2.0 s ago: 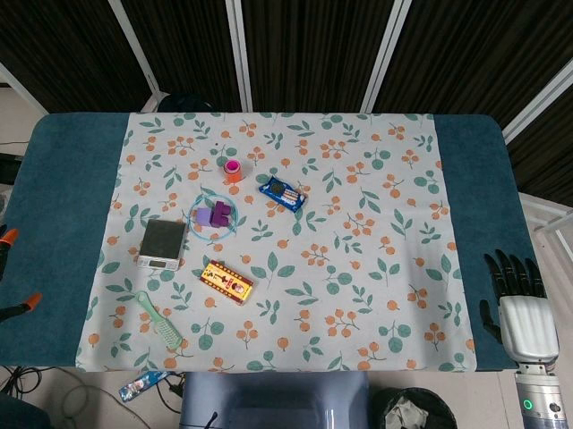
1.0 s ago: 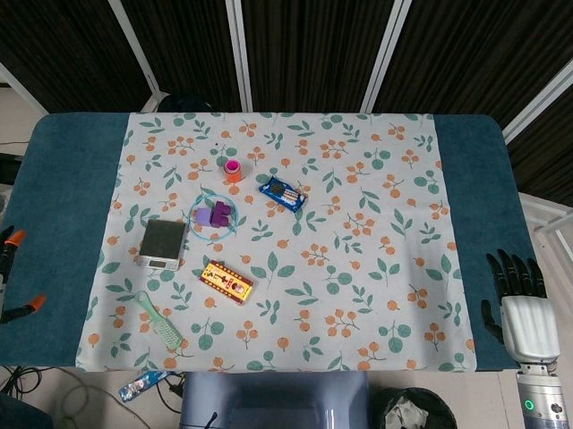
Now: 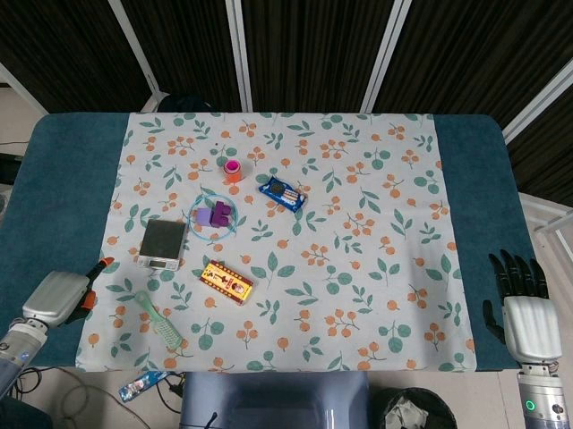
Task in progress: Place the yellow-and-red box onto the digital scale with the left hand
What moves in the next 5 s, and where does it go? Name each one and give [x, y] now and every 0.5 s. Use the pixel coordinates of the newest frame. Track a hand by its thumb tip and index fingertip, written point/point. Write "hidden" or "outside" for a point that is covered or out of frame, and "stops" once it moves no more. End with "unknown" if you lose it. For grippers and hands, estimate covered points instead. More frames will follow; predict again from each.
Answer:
left hand: [93, 292]/[113, 259] [106, 294]/[124, 264] [116, 288]/[134, 258] [120, 288]/[137, 259] stops

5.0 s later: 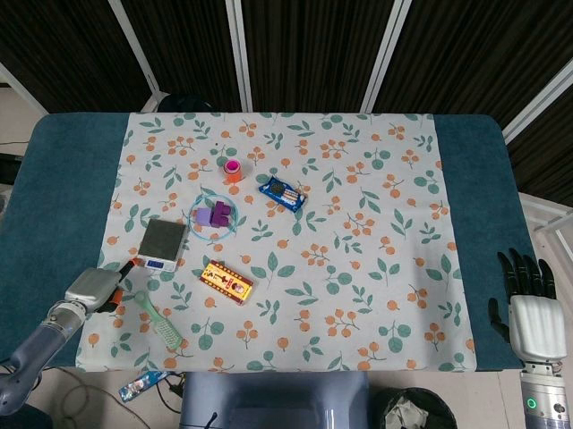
yellow-and-red box: [227, 282] [227, 282] [227, 282] [227, 282] [227, 282] [227, 282] [227, 282] [227, 282] [216, 261] [170, 239] [165, 235]
left hand: [121, 291]/[140, 261] [129, 288]/[146, 244] [151, 291]/[175, 238] [183, 298]/[216, 245] [205, 303]/[240, 256] [212, 303]/[247, 258] [212, 301]/[244, 261] [213, 298]/[240, 265] [204, 280]/[230, 240] [159, 256]/[179, 217] [154, 254]/[172, 215]

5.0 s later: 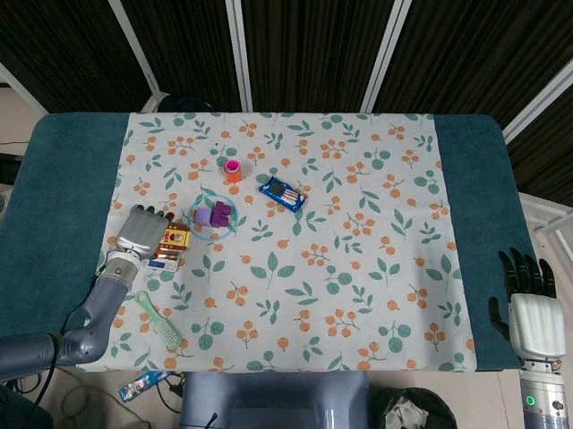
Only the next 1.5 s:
robot's left hand: [161, 241] [158, 239] [161, 236] [160, 224]

